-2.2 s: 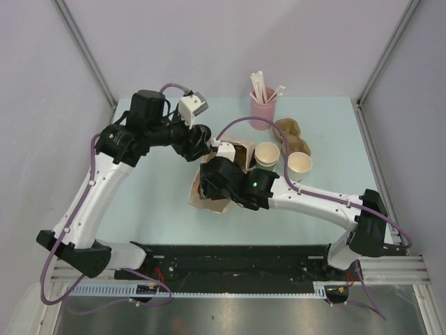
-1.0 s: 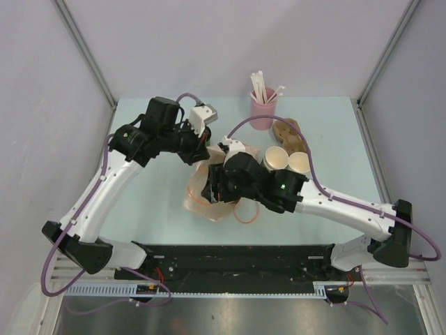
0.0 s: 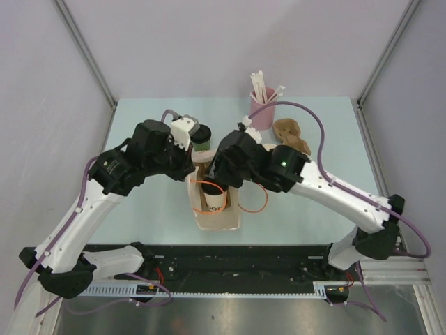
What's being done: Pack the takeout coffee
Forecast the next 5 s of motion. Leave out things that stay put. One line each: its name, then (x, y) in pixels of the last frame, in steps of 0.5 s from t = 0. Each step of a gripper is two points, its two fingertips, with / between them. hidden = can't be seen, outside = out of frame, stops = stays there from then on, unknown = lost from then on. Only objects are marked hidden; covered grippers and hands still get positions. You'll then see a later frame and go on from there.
paper bag with orange handles: (216, 191) (217, 191) (218, 191) (218, 190) (213, 188) (210, 187) (213, 188) (214, 191) (209, 196) (205, 199) (202, 199)
white coffee cup with black lid: (215, 195) (215, 198) (215, 202) (215, 201) (214, 197) (214, 193) (212, 190) (208, 188) (203, 190) (196, 193) (193, 196)
brown cardboard cup carrier: (213, 186) (217, 189) (220, 192) (221, 194) (217, 192) (216, 192) (216, 193) (215, 194) (212, 199) (208, 200) (206, 202)
robot's left gripper: (194, 168)/(194, 168) (195, 162)/(195, 162) (190, 169)/(190, 169) (189, 169)/(189, 169) (187, 172)/(187, 172) (187, 171)/(187, 171) (184, 173)/(184, 173) (181, 176)/(181, 176) (183, 185)/(183, 185) (175, 187)/(179, 188) (165, 159)/(183, 164)
robot's right gripper: (205, 173)/(217, 178) (217, 183)/(234, 193) (207, 179)/(221, 196) (211, 178)/(224, 194) (215, 187)/(230, 201) (219, 188)/(224, 192) (215, 187)/(219, 189) (211, 179)/(215, 181) (202, 175)/(206, 177) (194, 185)/(198, 187) (192, 190)/(197, 191)

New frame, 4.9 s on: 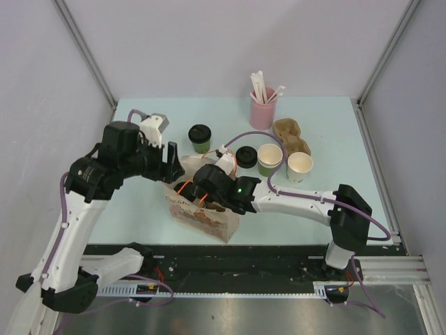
paper bag with orange handles: (202, 200) (200, 199) (197, 199) (196, 199) (196, 199) (198, 198) (196, 197) (194, 197) (192, 198) (190, 197) (188, 195)
white coffee cup with black lid: (193, 195) (191, 197) (187, 199) (185, 197) (184, 197) (188, 197) (185, 194) (183, 194) (180, 194) (177, 192) (174, 191)
brown cardboard cup carrier: (206, 202) (204, 202) (201, 203) hidden hidden hidden hidden (195, 201) stops
robot's left gripper: (164, 165)/(183, 171) (171, 175)/(181, 180) (169, 187)/(169, 187) (170, 185)/(170, 185) (167, 179)/(167, 179) (165, 178)/(165, 178) (163, 175)/(163, 175) (162, 174)/(162, 174) stops
robot's right gripper: (193, 188)/(197, 189) (189, 194)/(193, 194) (186, 190)/(190, 191) (185, 191)/(189, 192) (185, 193)/(190, 195) (189, 192)/(204, 197) (178, 190)/(203, 194) (174, 190)/(202, 187) (180, 184)/(209, 179) (183, 178)/(212, 173) (176, 184)/(203, 180)

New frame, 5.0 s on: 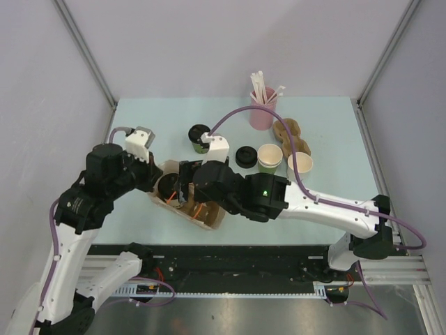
paper bag with orange handles: (188, 195) (191, 199) (193, 199) (195, 200) (191, 198) (186, 198) (181, 197) (182, 196) (210, 207) (194, 198) (191, 186)
white coffee cup with black lid: (174, 191) (181, 195) (189, 202) (198, 209) (194, 201) (191, 195) hidden hidden hidden (199, 207) (183, 183)
brown cardboard cup carrier: (192, 203) (191, 202) (189, 201) (187, 199) (188, 196) (187, 194) (185, 192) hidden hidden (190, 199) (184, 179)
robot's left gripper: (162, 171)/(162, 171) (166, 173)/(166, 173) (171, 176)/(171, 176) (171, 177)/(171, 177) (170, 182)/(170, 182) (175, 181)/(175, 181) (172, 181)/(172, 181) (168, 176)/(168, 176) (170, 177)/(170, 177) (166, 164)/(166, 164) (164, 153)/(164, 153)
robot's right gripper: (176, 185)/(202, 181) (175, 188)/(196, 185) (179, 182)/(200, 179) (185, 195)/(206, 191) (193, 205)/(218, 205) (192, 195)/(217, 198) (197, 200)/(201, 200) (190, 201)/(190, 201) (195, 177)/(195, 177) (182, 183)/(204, 178) (184, 180)/(204, 174)

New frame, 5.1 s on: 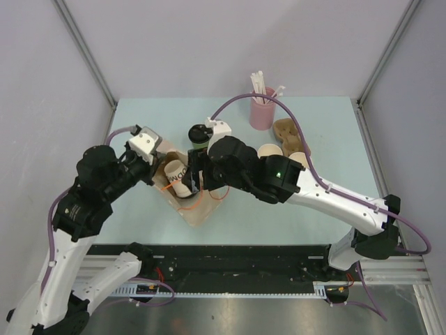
paper bag with orange handles: (190, 184) (186, 201) (186, 203) (190, 201) (195, 197) (204, 204) (213, 210) (217, 215) (214, 217) (211, 214) (209, 213)
white coffee cup with black lid: (180, 179) (188, 197) (189, 200) (193, 201) (193, 199) (205, 209) (217, 218) (224, 224) hidden hidden hidden
brown cardboard cup carrier: (183, 176) (181, 191) (182, 196) (185, 196) (188, 195) hidden hidden hidden (214, 225) (211, 222) hidden
robot's left gripper: (165, 154)/(165, 154) (170, 160)/(170, 160) (171, 160)/(171, 160) (171, 162)/(171, 162) (177, 166)/(177, 166) (178, 167)/(178, 167) (194, 168)/(194, 168) (198, 183)/(198, 183) (195, 181)/(195, 181) (190, 177)/(190, 177) (187, 176)/(187, 176)
robot's right gripper: (183, 180)/(202, 174) (164, 177)/(180, 171) (179, 178)/(188, 175) (173, 190)/(182, 185) (178, 202)/(196, 189) (175, 198)/(196, 183) (188, 199)/(209, 182) (201, 225)/(219, 206) (211, 238)/(229, 220) (211, 239)/(230, 221) (212, 237)/(226, 225)

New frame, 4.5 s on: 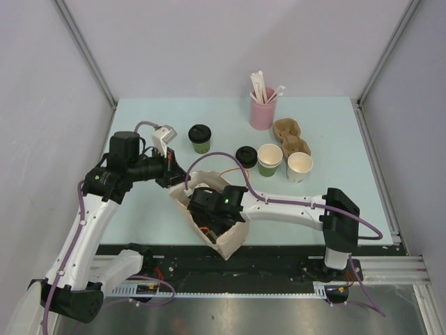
paper bag with orange handles: (211, 214) (209, 213) (208, 211) (208, 208) (206, 204) (203, 200) stops
white coffee cup with black lid: hidden hidden hidden hidden (213, 164) (214, 135) (215, 97) (200, 95) (202, 102) (241, 143) (280, 184)
brown cardboard cup carrier: (210, 222) hidden hidden hidden (207, 210) (203, 205) stops
robot's left gripper: (190, 177)/(190, 177) (187, 176)/(187, 176) (188, 173)/(188, 173) (187, 173)/(187, 173) (181, 162)/(189, 169) (173, 144)/(187, 159) (170, 125)/(181, 134) (174, 118)/(180, 119) (175, 124)/(181, 129) (167, 116)/(180, 126) (175, 120)/(193, 131)
robot's right gripper: (211, 239)/(230, 221) (212, 237)/(226, 225) (203, 223)/(217, 211) (196, 196)/(212, 187) (204, 153)/(220, 154) (208, 132)/(217, 143) (214, 82)/(213, 94) (197, 87)/(192, 95) (195, 90)/(191, 98) (272, 108)/(275, 125) (277, 177)/(281, 197)

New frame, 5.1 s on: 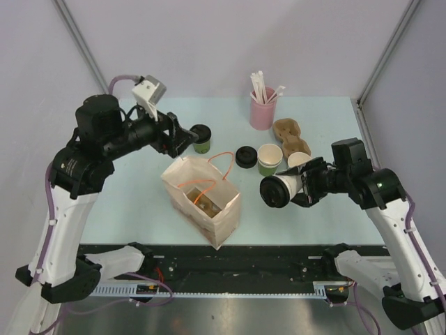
white coffee cup with black lid: (284, 188) (287, 197) (289, 203) (290, 204) (290, 202) stops
robot's left gripper: (179, 123)/(197, 135) (229, 160)/(234, 184) (279, 209)/(269, 229) (291, 213)/(280, 227) (283, 218)/(273, 230) (285, 215)/(276, 225) (282, 214)/(276, 220) (275, 209)/(271, 213) (276, 213)/(271, 216) (283, 207)/(279, 209) (279, 209)/(275, 210)
robot's right gripper: (277, 177)/(282, 196) (281, 185)/(286, 204) (282, 194)/(286, 213) (282, 193)/(286, 212) (283, 191)/(286, 210) (283, 191)/(287, 209) (284, 189)/(287, 208) (284, 191)/(288, 209) stops

